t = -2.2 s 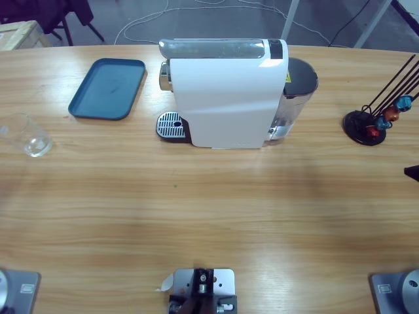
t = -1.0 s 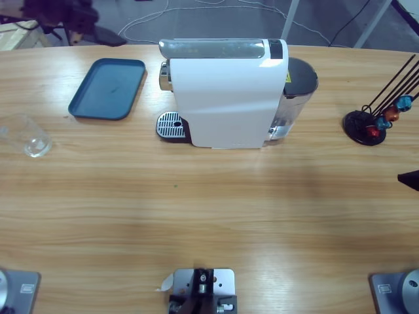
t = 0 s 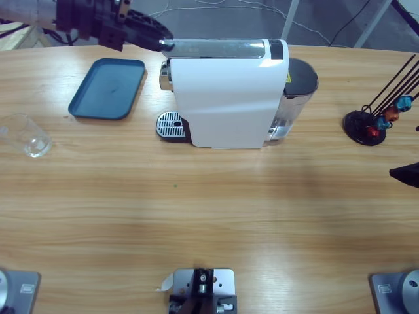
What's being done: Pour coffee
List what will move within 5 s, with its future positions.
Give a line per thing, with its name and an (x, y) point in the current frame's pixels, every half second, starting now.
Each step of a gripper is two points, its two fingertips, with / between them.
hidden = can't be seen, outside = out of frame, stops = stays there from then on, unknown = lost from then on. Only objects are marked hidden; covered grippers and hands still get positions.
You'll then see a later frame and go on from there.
silver coffee machine lever: (212, 48) (240, 31) (263, 16) stops
blue coffee capsule: (403, 103) (403, 103) (403, 103) (403, 103) (403, 103) (403, 103) (403, 103) (404, 103) (404, 103) (407, 99) (412, 94)
left gripper: (171, 48)/(174, 37) outside outside outside (70, 58)/(33, 24) (73, 50)/(36, 19) (75, 46)/(38, 16) (77, 48)/(40, 17) (78, 50)/(41, 18) (81, 56)/(44, 23) (85, 63)/(48, 30)
right gripper: (389, 172)/(416, 129) (400, 150)/(418, 113) (407, 129)/(418, 99) (395, 114)/(413, 96) (389, 104)/(410, 94) (390, 102)/(408, 94) (390, 102)/(407, 94) (390, 106)/(405, 96) (390, 109)/(403, 98) (394, 106)/(406, 95) (399, 100)/(411, 89)

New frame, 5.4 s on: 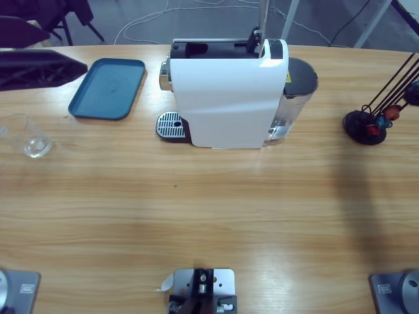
blue coffee capsule: (415, 90) hidden (321, 25) (169, 18) (174, 26) (186, 25) (183, 37) (187, 44) hidden hidden hidden
left gripper: (88, 68)/(50, 35) (90, 85)/(54, 48) (61, 104)/(28, 62) (38, 127)/(6, 82) (48, 131)/(15, 86) (58, 128)/(24, 84) (64, 130)/(29, 87) (66, 128)/(31, 86) (70, 124)/(34, 82) (64, 123)/(30, 80) (55, 121)/(22, 75)
right gripper: (403, 96)/(415, 85) outside (310, 48)/(332, 20) (171, 36)/(180, 14) (174, 42)/(182, 21) (185, 41)/(193, 21) (182, 53)/(189, 33) (181, 57)/(190, 39) (174, 63)/(192, 38) (263, 101)/(313, 58) outside

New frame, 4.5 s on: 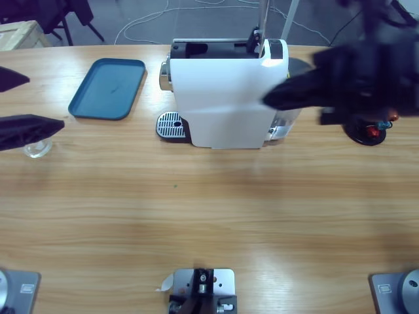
silver coffee machine lever: (263, 16) (263, 16) (251, 16) (214, 27) (210, 42) (211, 49) stops
left gripper: (65, 124)/(30, 80) (56, 121)/(22, 76) (54, 121)/(22, 76) (51, 120)/(18, 73) (51, 122)/(18, 76) (43, 119)/(14, 76) (22, 105)/(0, 65) outside (32, 132)/(7, 117) (35, 133)/(11, 118) (40, 135)/(16, 120)
right gripper: (263, 101)/(313, 58) outside outside (194, 23)/(194, 8) (167, 34)/(169, 18) (168, 46)/(169, 29) (170, 79)/(192, 51) (213, 155)/(261, 113) (227, 167)/(272, 132) (230, 179)/(268, 151) (229, 182)/(265, 156)

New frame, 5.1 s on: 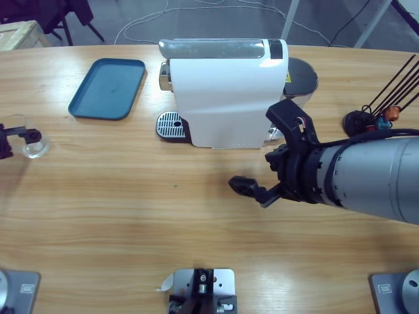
clear glass cup: (24, 136) (20, 132) (17, 129) (14, 126) (14, 126) (14, 126) (40, 114) (67, 102) (95, 99) (126, 104) (156, 108)
left gripper: (41, 136)/(17, 120) (35, 131)/(12, 116) (29, 127)/(6, 112) (24, 122)/(2, 109) (26, 118)/(5, 105) (29, 117)/(8, 106) (53, 108)/(29, 93) (78, 98)/(51, 80) (106, 99)/(81, 77) (136, 107)/(118, 80) (166, 114)/(154, 83)
right gripper: (228, 182)/(264, 156) (228, 183)/(264, 157) (228, 183)/(264, 158) (227, 184)/(263, 159) (226, 185)/(260, 160) (227, 186)/(261, 161) (269, 184)/(306, 152) (311, 183)/(352, 144) (337, 181)/(380, 142) (352, 180)/(396, 144) (368, 179)/(411, 146)

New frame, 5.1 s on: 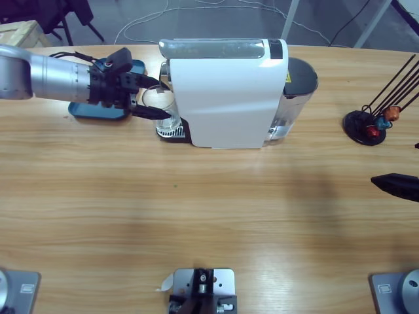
left gripper: (172, 116)/(161, 83) (176, 115)/(165, 82) (165, 118)/(152, 81) (125, 109)/(100, 71) (106, 112)/(79, 72) (108, 115)/(81, 76) (113, 117)/(86, 80) (117, 120)/(90, 84) stops
right gripper: (371, 179)/(414, 146) (371, 179)/(414, 146) (371, 179)/(414, 146) outside outside outside (282, 27)/(285, 21) (273, 35)/(276, 29) (273, 38)/(276, 33) (274, 38)/(277, 33) (276, 24)/(279, 18)

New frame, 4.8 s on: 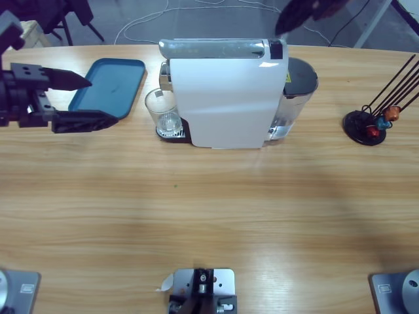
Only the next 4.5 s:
left gripper: (119, 120)/(92, 84) (118, 118)/(91, 82) (117, 120)/(90, 84) (115, 127)/(89, 90) (103, 130)/(76, 91) (85, 129)/(59, 89) (68, 130)/(43, 91) (59, 145)/(36, 106) (56, 155)/(34, 116) (59, 156)/(37, 118)
right gripper: (276, 35)/(278, 29) (278, 7)/(280, 2) (276, 14)/(279, 8) (293, 20)/(298, 11) (330, 101)/(355, 75) (352, 159)/(388, 121) (360, 169)/(395, 128) (359, 174)/(393, 129) (353, 176)/(387, 130) (344, 179)/(379, 133)

